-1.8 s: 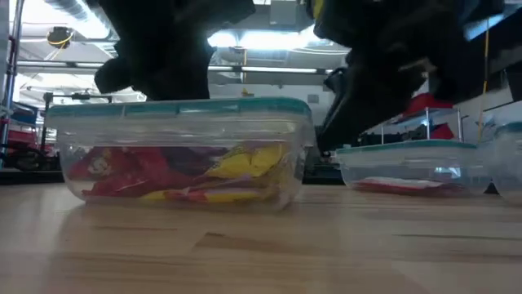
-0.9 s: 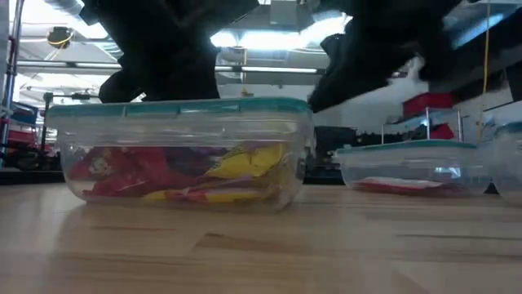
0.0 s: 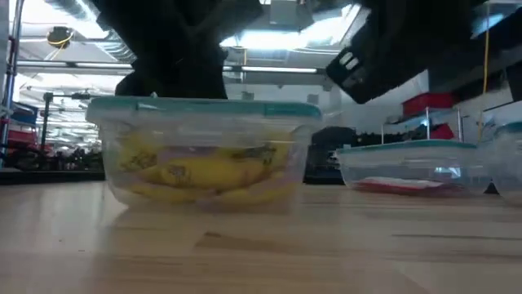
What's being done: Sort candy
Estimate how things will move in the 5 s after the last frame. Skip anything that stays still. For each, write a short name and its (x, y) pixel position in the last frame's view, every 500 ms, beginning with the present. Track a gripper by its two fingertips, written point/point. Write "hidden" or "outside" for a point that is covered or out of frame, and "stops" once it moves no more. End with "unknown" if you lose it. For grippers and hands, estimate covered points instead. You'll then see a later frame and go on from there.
clear container of yellow and pink candy: (205, 153) (204, 153) (196, 149) (224, 148) (204, 144) (190, 146) (195, 147) (187, 148) (172, 150) (176, 149) (182, 148)
left gripper: (204, 123)/(215, 123) (204, 123)/(215, 123) (204, 119)/(217, 119) (224, 116)/(238, 115) (208, 104)/(222, 103) (205, 103)/(218, 103) (213, 105)/(226, 105) (202, 108)/(215, 108) (186, 115)/(198, 115) (192, 114)/(203, 114) (210, 107)/(221, 104)
right gripper: (328, 72)/(359, 103) (316, 106)/(323, 112) (303, 163)/(310, 168) (307, 128)/(315, 132) (329, 131)/(337, 135) (337, 130)/(344, 136) (334, 122)/(341, 127) (329, 122)/(336, 128) (319, 125)/(329, 132) (328, 133)/(338, 139) (327, 140)/(336, 144)

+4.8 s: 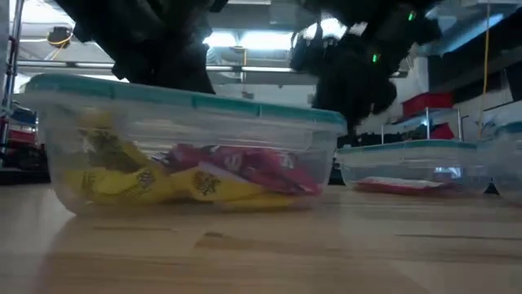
clear container of yellow and pink candy: (186, 147) (175, 150) (163, 152) (147, 153) (127, 154) (111, 155) (107, 155) (107, 155) (106, 155) stops
teal-lidded container of red candy: (414, 167) (414, 167) (414, 167) (414, 167) (414, 167) (414, 167) (395, 166) (363, 164) (333, 162) (310, 161) (286, 160)
left gripper: (204, 110)/(215, 109) (220, 101)/(229, 98) (226, 97)/(234, 94) (192, 115)/(202, 113) (164, 123)/(176, 122) (143, 126)/(154, 124) (135, 127)/(146, 126) stops
right gripper: (341, 140)/(351, 144) (306, 138)/(314, 143) (274, 138)/(279, 144) (251, 144)/(256, 150) (255, 121)/(260, 126) (342, 116)/(347, 121) (391, 129)/(398, 132) (387, 136)/(395, 139) (379, 142)/(388, 144) (355, 139)/(364, 142) (332, 136)/(340, 139)

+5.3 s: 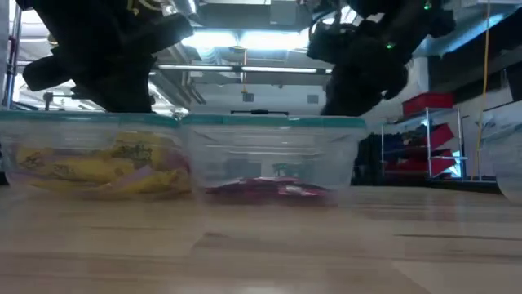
clear container of yellow and pink candy: (101, 155) (86, 155) (83, 154) (83, 154) (82, 154) (79, 153) (75, 153) (73, 153) (77, 153) stops
teal-lidded container of red candy: (272, 160) (270, 159) (270, 159) (270, 159) (269, 159) (263, 159) (257, 159) (253, 159) (253, 159) (256, 159) (258, 159)
blue-lidded clear container: (519, 162) (519, 162) (517, 162) (504, 162) (457, 163) (446, 164) (435, 165) (428, 165) (417, 164) (424, 164) (429, 164)
left gripper: (139, 130)/(150, 128) (122, 129)/(133, 127) (122, 127)/(133, 125) (129, 127)/(141, 125) (135, 127)/(146, 126) (136, 127)/(147, 126) (136, 127)/(148, 126) (137, 127)/(148, 126) (140, 127)/(152, 125) (147, 55)/(155, 53) (126, 22)/(133, 16)
right gripper: (318, 135)/(326, 138) (330, 94)/(336, 99) (432, 85)/(440, 90) outside (440, 134)/(450, 137) (433, 118)/(442, 122) (425, 102)/(433, 106) (424, 118)/(432, 122) (405, 136)/(414, 139) (422, 64)/(430, 69) (446, 24)/(451, 30)

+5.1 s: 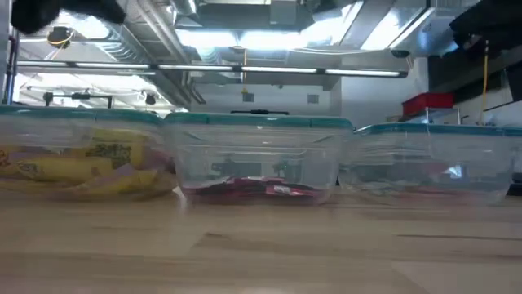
left gripper: (117, 24)/(125, 16) (127, 32)/(132, 25) (127, 47)/(131, 41) (124, 63)/(128, 56) (121, 85)/(125, 79) (112, 83)/(117, 77) (101, 60)/(108, 56) (105, 36)/(112, 31) (124, 41)/(128, 33) (130, 70)/(133, 64) (131, 72)/(135, 66)
right gripper: (450, 24)/(454, 30) (434, 21)/(438, 27) (418, 32)/(421, 38) (410, 52)/(413, 57) (407, 72)/(410, 78) (405, 80)/(408, 86) (405, 80)/(408, 85) (407, 73)/(410, 79) (411, 64)/(415, 70) stops

